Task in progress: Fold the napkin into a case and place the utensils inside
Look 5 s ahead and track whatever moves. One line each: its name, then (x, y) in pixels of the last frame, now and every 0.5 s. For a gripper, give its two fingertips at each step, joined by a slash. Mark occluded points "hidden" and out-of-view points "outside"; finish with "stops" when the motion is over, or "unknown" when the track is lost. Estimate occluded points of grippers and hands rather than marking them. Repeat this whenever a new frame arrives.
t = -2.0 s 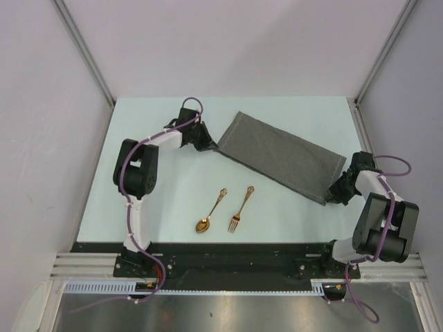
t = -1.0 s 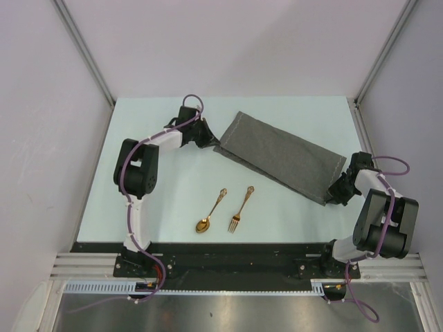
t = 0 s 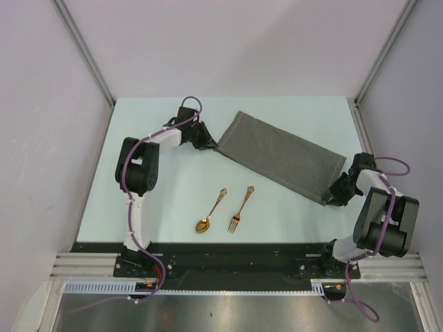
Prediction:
robot's left gripper: (214, 147)/(216, 145) (222, 139)/(224, 138) (220, 145)/(222, 144) (206, 138)/(218, 135) (212, 149)/(224, 147) (213, 150)/(219, 149) (212, 149)/(223, 147) (212, 125)/(226, 121) (219, 129)/(232, 125) (219, 129)/(232, 125) (221, 139)/(234, 135)
robot's right gripper: (323, 198)/(327, 202) (320, 182)/(328, 189) (321, 197)/(324, 200) (321, 182)/(327, 187) (321, 180)/(327, 185) (324, 176)/(336, 187) (335, 178)/(342, 185) (330, 175)/(338, 181) (329, 179)/(337, 184) (329, 179)/(330, 179) (332, 181)/(332, 181)

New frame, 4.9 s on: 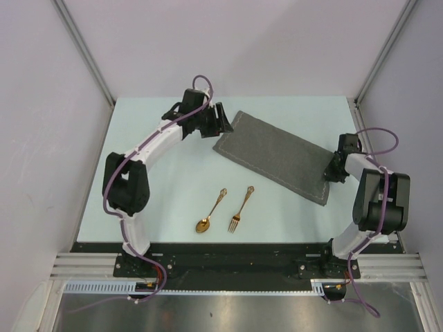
dark gray cloth napkin: (282, 156) (290, 163) (284, 159) (273, 151) (269, 149) stops
robot's left gripper: (220, 134)/(233, 130) (229, 144)/(242, 140) (229, 144)/(241, 140) (223, 144)/(235, 140) (222, 144)/(234, 140) (222, 144)/(234, 139) (222, 143)/(234, 139) (222, 143)/(235, 139) (245, 143)/(258, 142) (231, 154)/(244, 151) (228, 145)/(241, 142)
robot's right gripper: (329, 179)/(329, 179) (346, 192)/(346, 192) (319, 154)/(319, 154) (266, 137)/(266, 137) (260, 130)/(260, 130) (256, 131)/(256, 131) (255, 132)/(255, 132) (245, 124)/(251, 128) (266, 117)/(276, 122) (257, 144)/(266, 149) (254, 150)/(263, 155)

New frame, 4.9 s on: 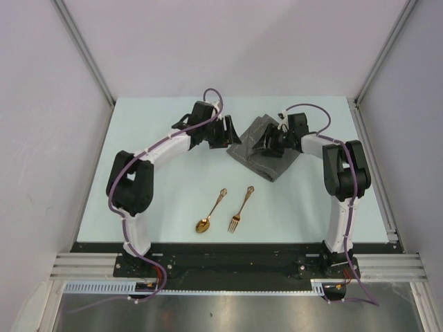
robot's left gripper: (228, 146)/(241, 143) (228, 145)/(240, 142) (225, 144)/(237, 140) (224, 143)/(236, 139) (224, 143)/(236, 138) (227, 143)/(238, 138) (228, 147)/(236, 144) (232, 146)/(232, 146) (232, 151)/(232, 151) (233, 149)/(233, 149) (229, 149)/(234, 147)
robot's right gripper: (254, 149)/(263, 154) (255, 147)/(261, 151) (247, 142)/(247, 142) (238, 149)/(238, 149) (235, 149)/(240, 151) (253, 156)/(258, 158) (263, 166)/(266, 167) (265, 170)/(266, 171) (265, 171)/(267, 171) (271, 182)/(272, 182) (274, 167)/(275, 167)

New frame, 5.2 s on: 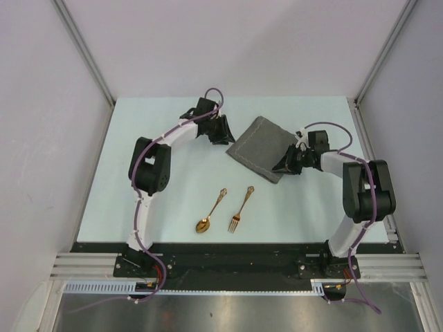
dark gray cloth napkin: (267, 149) (267, 149) (267, 149) (267, 149) (267, 149) (267, 149) (267, 149) (267, 149) (268, 149) (288, 161) (293, 164)
robot's left gripper: (229, 144)/(235, 142) (235, 148)/(237, 147) (240, 146)/(242, 145) (287, 170)/(288, 170) (278, 176)/(278, 176) (275, 173)/(280, 171) (257, 139)/(264, 136) (250, 145)/(256, 143) (246, 136)/(252, 134) (246, 143)/(253, 139) (254, 148)/(260, 146)
robot's right gripper: (273, 170)/(274, 170) (274, 173)/(275, 173) (293, 147)/(295, 149) (295, 146)/(296, 148) (299, 141)/(300, 143) (308, 135)/(311, 139) (292, 161)/(297, 170) (277, 172)/(281, 181) (278, 180)/(278, 180) (321, 184)/(328, 193) (282, 134)/(292, 139)

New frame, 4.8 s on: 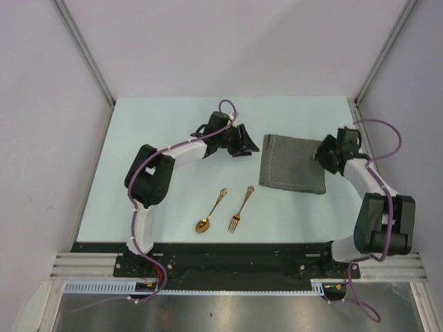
dark gray cloth napkin: (293, 164) (293, 164) (291, 162) (291, 161) (291, 160) (291, 160) (291, 160) (291, 160) (289, 160) (283, 157) (280, 160)
robot's left gripper: (251, 153)/(258, 150) (255, 147)/(259, 145) (254, 147)/(259, 146) (250, 149)/(257, 146) (246, 149)/(252, 147) (242, 145)/(248, 142) (238, 144)/(243, 140) (239, 138)/(244, 135) (239, 138)/(245, 135) (229, 137)/(235, 133) (231, 142)/(240, 138)
robot's right gripper: (311, 158)/(322, 166) (275, 139)/(276, 140) (268, 139)/(269, 139) (260, 134)/(261, 134) (264, 134)/(268, 136) (255, 137)/(263, 138) (251, 142)/(257, 141) (257, 136)/(271, 134) (259, 140)/(266, 139) (253, 142)/(254, 142) (256, 148)/(269, 148)

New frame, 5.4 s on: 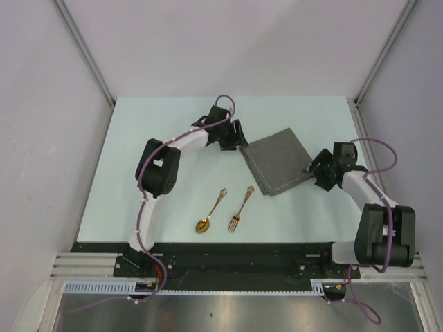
dark gray cloth napkin: (278, 162) (278, 162) (278, 162) (274, 160) (268, 154) stops
robot's left gripper: (236, 149)/(247, 145) (237, 149)/(246, 145) (238, 147)/(244, 145) (239, 147)/(239, 147) (225, 159)/(225, 159) (237, 178)/(243, 173) (234, 161)/(246, 154) (240, 173)/(251, 167) (242, 176)/(245, 174) stops
robot's right gripper: (304, 170)/(316, 182) (310, 175)/(318, 186) (306, 171)/(314, 180) (306, 168)/(312, 176) (292, 145)/(295, 147) (289, 127)/(301, 134) (300, 156)/(313, 166) (302, 166)/(310, 173) (301, 165)/(306, 169) (300, 163)/(304, 166) (301, 164)/(301, 164)

